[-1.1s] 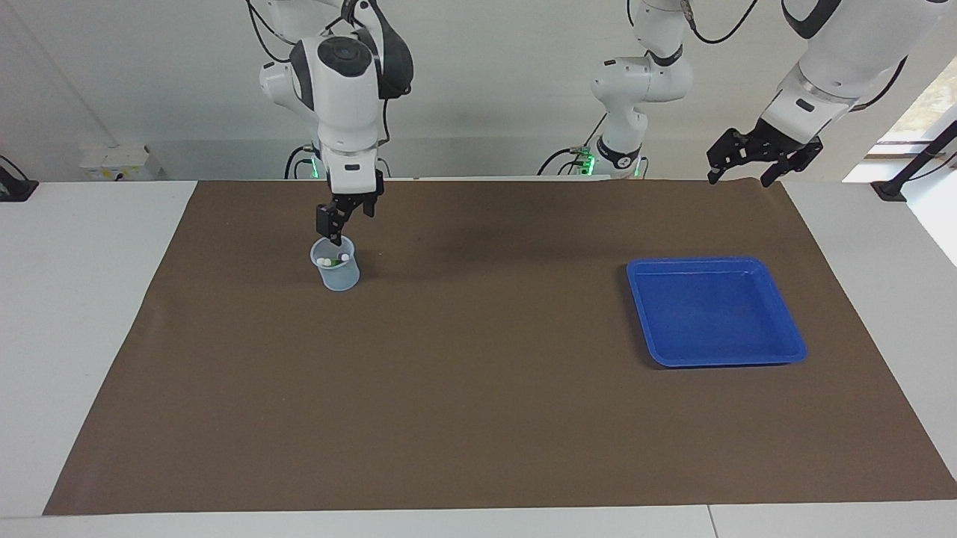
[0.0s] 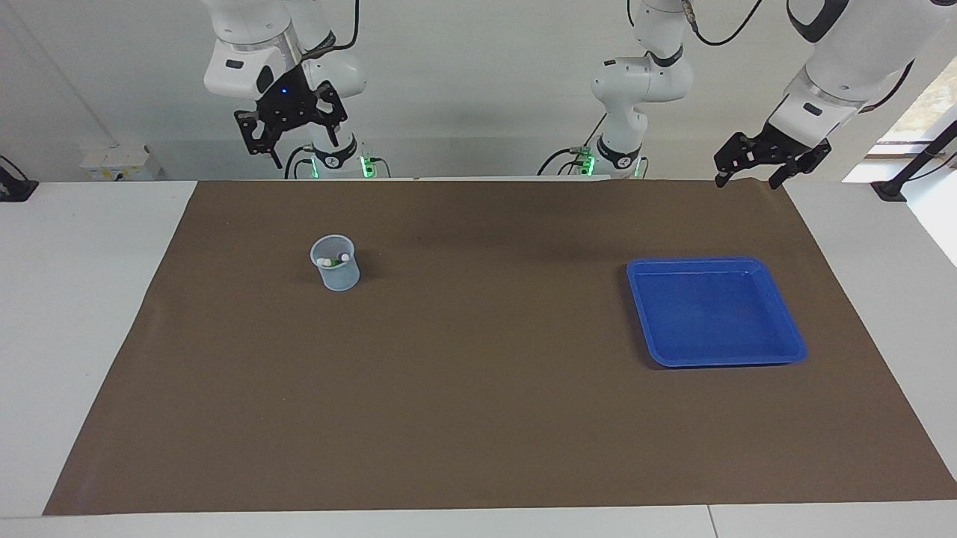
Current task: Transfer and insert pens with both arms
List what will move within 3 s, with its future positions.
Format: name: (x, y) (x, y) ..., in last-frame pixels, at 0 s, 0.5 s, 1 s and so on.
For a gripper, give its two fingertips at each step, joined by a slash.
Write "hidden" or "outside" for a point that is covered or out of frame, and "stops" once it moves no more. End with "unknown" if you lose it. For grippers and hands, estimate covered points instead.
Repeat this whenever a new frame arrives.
robot's right gripper: (285, 163)/(336, 143) (244, 163)/(299, 152) (225, 194)/(279, 186) (218, 199)/(273, 192) (214, 198)/(269, 191) stops

